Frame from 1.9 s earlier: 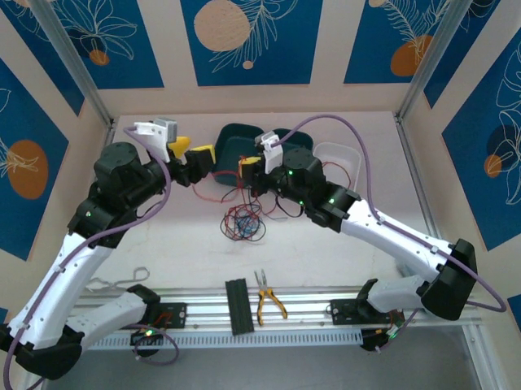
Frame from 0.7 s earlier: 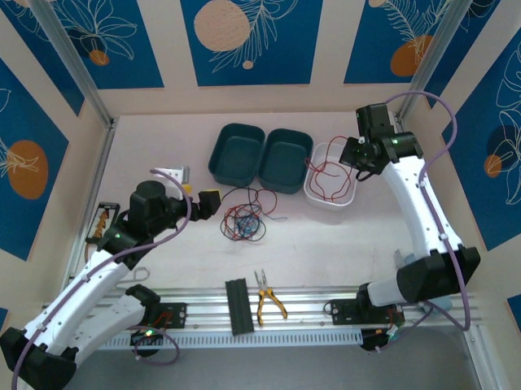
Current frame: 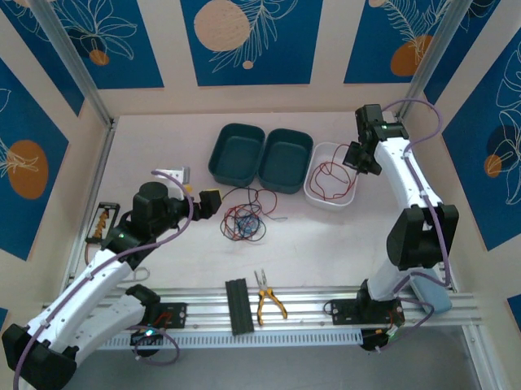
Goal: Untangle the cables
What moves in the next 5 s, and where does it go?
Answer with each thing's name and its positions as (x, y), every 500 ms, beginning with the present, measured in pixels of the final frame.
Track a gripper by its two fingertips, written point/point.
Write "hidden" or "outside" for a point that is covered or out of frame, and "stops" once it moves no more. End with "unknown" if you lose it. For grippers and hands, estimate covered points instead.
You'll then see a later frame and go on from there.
robot's left gripper: (191, 188)/(217, 191) (190, 190)/(216, 193) (190, 191)/(216, 194) (190, 191)/(216, 194) (193, 198)/(219, 199) (198, 205)/(224, 205) (210, 218)/(230, 216) (210, 228)/(228, 225) (211, 228)/(229, 225) (213, 228)/(228, 225) (216, 228)/(227, 226)
robot's right gripper: (360, 168)/(360, 168) (355, 171)/(355, 171) (350, 170)/(352, 170) (347, 169)/(356, 171) (332, 157)/(354, 162) (284, 178)/(314, 180) (258, 206)/(280, 205) (256, 205)/(268, 205) (259, 208)/(270, 209) (259, 209)/(261, 209) (249, 201)/(249, 201)

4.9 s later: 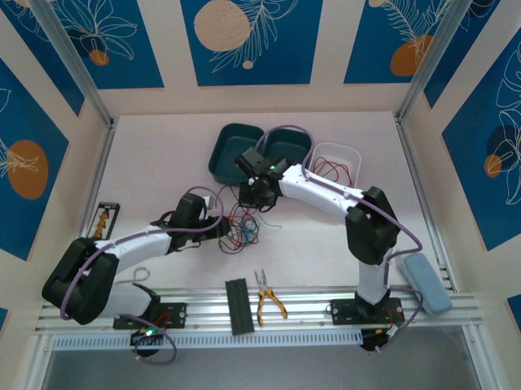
red cable: (243, 212) (241, 210) (235, 206) (225, 205) (217, 204) (217, 198) (270, 170) (320, 158) (336, 161) (333, 170) (331, 174)
red cable: (237, 227) (235, 228) (230, 229) (225, 231) stops
robot's left gripper: (215, 228)/(227, 226) (216, 231)/(225, 229) (214, 230)/(219, 229) (186, 224)/(189, 223) (168, 229)/(182, 224) (158, 228)/(185, 217) stops
robot's right gripper: (250, 204)/(250, 204) (246, 196)/(246, 196) (235, 193)/(235, 193) (215, 197)/(215, 197) (213, 193)/(213, 193) (211, 185)/(211, 185) (266, 148)/(267, 148) (329, 137)/(329, 137) (350, 139)/(350, 139) (345, 152)/(345, 152) (337, 159)/(337, 159)

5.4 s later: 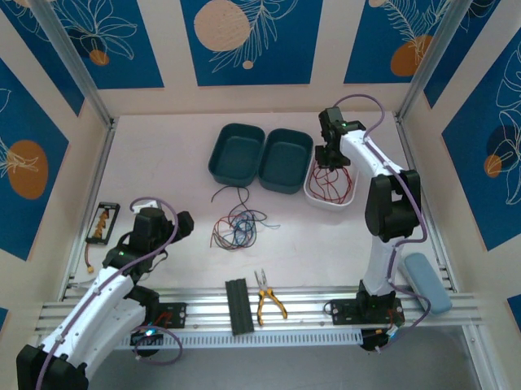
red cable: (225, 231) (225, 231) (225, 231) (225, 231) (225, 231) (225, 231) (222, 227) (214, 219) (206, 210) (203, 207) (199, 199)
black cable: (240, 207) (240, 207) (240, 207) (240, 207) (240, 207) (240, 207) (239, 207) (234, 206) stops
black cable: (236, 231) (236, 231) (236, 231) (236, 231) (236, 231) (236, 231) (232, 230) (221, 228) (211, 226) (207, 227) (206, 231)
blue cable: (245, 229) (245, 229) (245, 229) (245, 229) (245, 229) (245, 229) (242, 228) (233, 227) (224, 225) (221, 224) (219, 224)
robot's left gripper: (159, 230)/(185, 218) (162, 230)/(188, 219) (178, 229)/(202, 221) (203, 209)/(216, 209) (219, 208)/(230, 212) (222, 215)/(232, 221) (226, 215)/(226, 216) (214, 207)/(214, 207) (201, 195)/(201, 195) (198, 190)/(198, 190) (193, 178)/(193, 178)
robot's right gripper: (326, 166)/(332, 165) (316, 164)/(329, 163) (285, 180)/(306, 182) (263, 190)/(292, 195) (276, 191)/(305, 200) (279, 192)/(307, 202) (278, 191)/(307, 201) (262, 197)/(290, 205) (239, 213)/(267, 216) (217, 220)/(244, 220) (218, 229)/(245, 229)

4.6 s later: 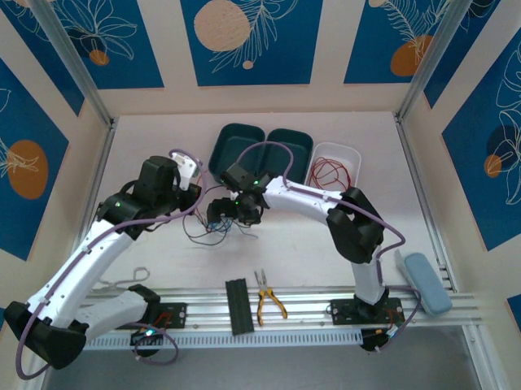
red cable: (203, 206) (198, 197) (177, 191) (166, 176) (187, 178) (195, 178) (200, 177) (221, 183) (242, 182) (263, 169) (285, 155)
robot's left gripper: (198, 189)/(198, 189) (191, 175)/(191, 175) (162, 156)/(162, 156) (152, 152)/(152, 152) (177, 155)/(177, 155) (186, 157)/(186, 157) (185, 154)/(185, 154) (184, 155)/(184, 155) (223, 192)/(231, 191) (206, 193)/(232, 189) (185, 202)/(212, 196)
robot's right gripper: (215, 221)/(242, 221) (219, 227)/(246, 228) (222, 224)/(248, 226) (221, 215)/(247, 215) (206, 226)/(225, 213) (203, 209)/(217, 199) (212, 209)/(217, 205) (227, 196)/(227, 196) (248, 175)/(248, 175) (279, 164)/(279, 164) (293, 152)/(293, 152)

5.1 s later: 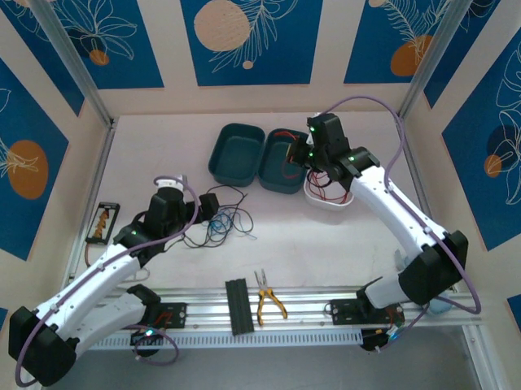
red cable: (289, 153) (290, 157) (288, 162) (285, 164) (284, 162) (289, 156) (296, 148) (304, 140) (315, 153) (327, 171) (329, 171)
robot's left gripper: (185, 203)/(212, 198) (181, 209)/(208, 203) (180, 212)/(207, 206) (179, 213)/(207, 207) (179, 214)/(207, 208) (179, 217)/(207, 211) (179, 219)/(207, 213) stops
robot's right gripper: (293, 152)/(293, 152) (294, 154)/(294, 154) (290, 164)/(290, 164) (283, 168)/(291, 169) (289, 167)/(291, 168) (288, 172)/(288, 172) (291, 176)/(291, 176) (299, 143)/(300, 143) (336, 168)/(336, 168) (330, 181)/(330, 181) (326, 184)/(333, 187)

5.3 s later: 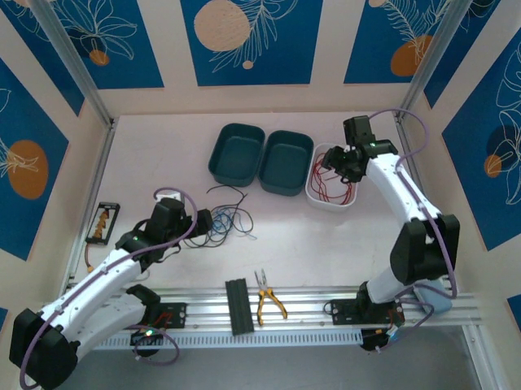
black cable: (231, 206) (231, 206) (231, 206) (231, 206) (231, 206) (228, 208) (227, 212) (224, 200) (227, 176) (247, 143) (265, 111)
blue cable: (220, 224) (220, 224) (220, 224) (220, 224) (220, 224) (226, 225) (231, 227) (230, 232) (226, 240) stops
robot's left gripper: (178, 222)/(205, 216) (178, 225)/(204, 218) (180, 239)/(201, 231) (182, 244)/(199, 237) (188, 242)/(198, 237) (189, 238)/(194, 236) (186, 238)/(190, 237) stops
robot's right gripper: (329, 165)/(345, 173) (281, 179)/(297, 181) (237, 220)/(247, 220) (228, 226)/(236, 226) (230, 226)/(230, 226) (226, 217)/(226, 217) (222, 196)/(222, 196) (219, 175)/(219, 175) (235, 133)/(235, 133) (264, 86)/(264, 86) (296, 58)/(296, 58)

